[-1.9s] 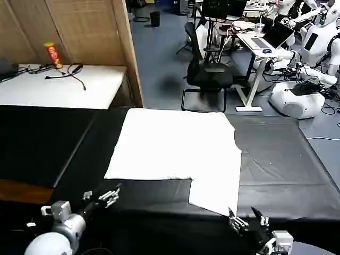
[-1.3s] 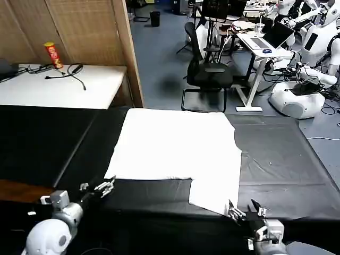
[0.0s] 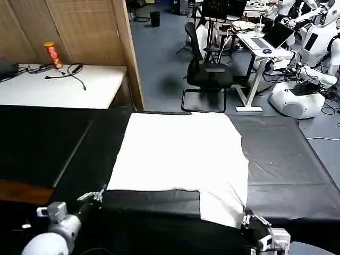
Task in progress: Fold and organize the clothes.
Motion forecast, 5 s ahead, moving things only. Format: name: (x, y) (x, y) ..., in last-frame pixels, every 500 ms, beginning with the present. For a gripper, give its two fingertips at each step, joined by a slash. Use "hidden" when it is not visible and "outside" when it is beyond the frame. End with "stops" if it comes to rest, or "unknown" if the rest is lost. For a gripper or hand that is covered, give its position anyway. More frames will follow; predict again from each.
white T-shirt: (184, 159) (184, 160) (184, 162) (184, 164) (183, 163) (180, 152) (179, 146) (180, 145) (179, 146) (179, 147) (178, 151)
left gripper: (104, 186)/(106, 185) (98, 188)/(112, 188) (100, 190)/(109, 190) (101, 193)/(105, 192) (104, 187)/(106, 186) (104, 168)/(106, 167) (108, 156)/(110, 155) (107, 152)/(115, 151) (104, 157)/(114, 157) (105, 167)/(110, 166) (103, 177)/(105, 176)
right gripper: (243, 207)/(245, 207) (243, 209)/(245, 209) (244, 211)/(246, 211) (245, 213)/(247, 213) (243, 204)/(245, 204) (241, 172)/(243, 172) (239, 157)/(241, 157) (235, 155)/(242, 154) (235, 161)/(243, 159) (239, 171)/(244, 170) (244, 181)/(246, 180)

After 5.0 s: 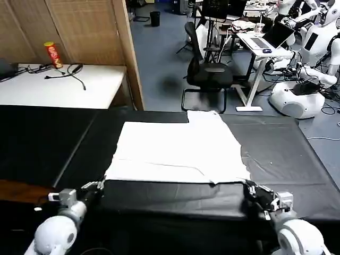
white T-shirt: (178, 151) (177, 167) (177, 170) (177, 170) (177, 170) (177, 170) (177, 170) (177, 173) (176, 177) (175, 181) (175, 183)
left gripper: (103, 177)/(105, 176) (96, 195)/(98, 194) (78, 193)/(101, 194) (93, 168)/(113, 169) (109, 143)/(124, 145) (117, 134)/(127, 135) (120, 134)/(124, 135) (118, 142)/(120, 142) (113, 156)/(116, 155) (108, 169)/(111, 168) (103, 169)/(112, 169)
right gripper: (244, 181)/(246, 180) (247, 205)/(249, 204) (237, 197)/(259, 192) (228, 168)/(244, 166) (220, 138)/(229, 140) (217, 128)/(222, 129) (218, 129)/(221, 130) (223, 138)/(225, 138) (230, 152)/(233, 151) (238, 165)/(240, 165) (238, 167)/(247, 165)

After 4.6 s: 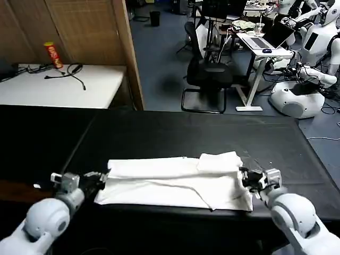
white T-shirt: (175, 182) (175, 183) (174, 185) (174, 185) (174, 184) (175, 183) (177, 182) (178, 181) (179, 181) (150, 179) (140, 177)
left gripper: (107, 172)/(110, 171) (102, 168)/(112, 169) (96, 165)/(114, 167) (100, 166)/(113, 167) (107, 167)/(111, 167) (105, 169)/(112, 169) (101, 170)/(114, 170) (97, 172)/(116, 172) (109, 172)/(114, 171) (82, 171)/(85, 171) (85, 162)/(88, 163)
right gripper: (239, 168)/(241, 167) (238, 166)/(248, 165) (238, 165)/(256, 162) (236, 162)/(249, 160) (235, 158)/(238, 158) (234, 157)/(241, 156) (234, 155)/(248, 155) (233, 154)/(254, 154) stops

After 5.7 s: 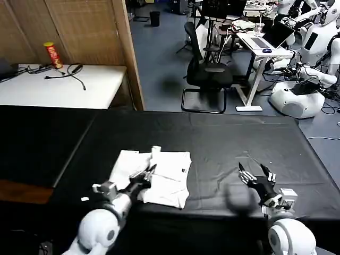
white T-shirt: (152, 176) (155, 177) (157, 177) (157, 177) (157, 177) (126, 169) (94, 149) (100, 153) (117, 164) (126, 168) (151, 169)
left gripper: (150, 165)/(156, 165) (160, 165)/(173, 166) (159, 166)/(178, 167) (113, 168)/(134, 165) (125, 171)/(129, 169) (91, 163)/(95, 165) (88, 138)/(92, 139) (101, 138)/(111, 142) (118, 144)/(136, 151) (116, 146)/(137, 155) (110, 150)/(133, 156)
right gripper: (239, 162)/(261, 164) (233, 163)/(254, 163) (226, 163)/(247, 163) (219, 165)/(240, 164) (219, 165)/(239, 164) (220, 164)/(240, 163) (218, 168)/(238, 167) (194, 172)/(214, 168) (166, 176)/(184, 170) (158, 174)/(166, 171) (183, 169)/(189, 167)

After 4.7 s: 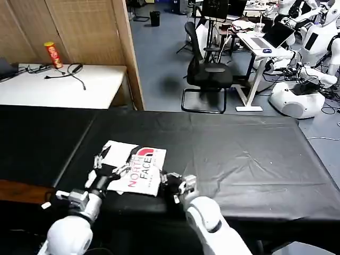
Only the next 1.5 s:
white T-shirt: (128, 168) (166, 169) stops
left gripper: (110, 146)/(131, 156) (110, 152)/(134, 156) (97, 173)/(124, 176) (84, 193)/(114, 196)
right gripper: (160, 171)/(163, 172) (198, 167)/(206, 163) (211, 187)/(227, 183) (224, 206)/(248, 203)

